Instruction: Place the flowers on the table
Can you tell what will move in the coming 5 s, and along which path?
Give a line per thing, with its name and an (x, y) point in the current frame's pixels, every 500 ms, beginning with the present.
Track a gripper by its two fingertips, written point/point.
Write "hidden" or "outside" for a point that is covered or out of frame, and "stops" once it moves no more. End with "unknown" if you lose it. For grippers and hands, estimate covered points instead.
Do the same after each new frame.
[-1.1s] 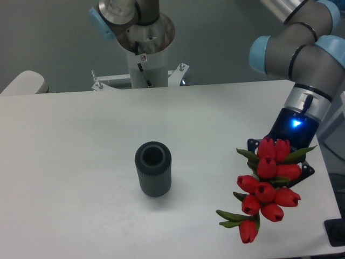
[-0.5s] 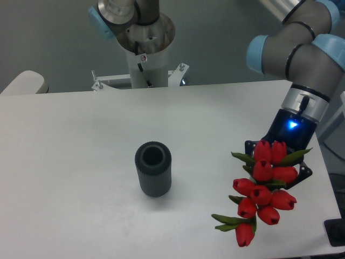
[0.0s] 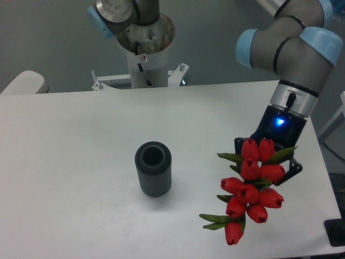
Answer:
bouquet of red tulips: (251, 187) (251, 168) (240, 155) (229, 161) (224, 170) (218, 175) (209, 172) (207, 168) stops
gripper: (255, 200)/(241, 193) (261, 170)/(248, 166) (254, 148)/(243, 145) (240, 150)/(231, 147) (234, 159)/(225, 156) (248, 167)/(221, 157) (267, 180)/(235, 169) (280, 206)/(247, 190) (294, 220)/(256, 200) (291, 212)/(257, 189) (286, 209)/(252, 185)

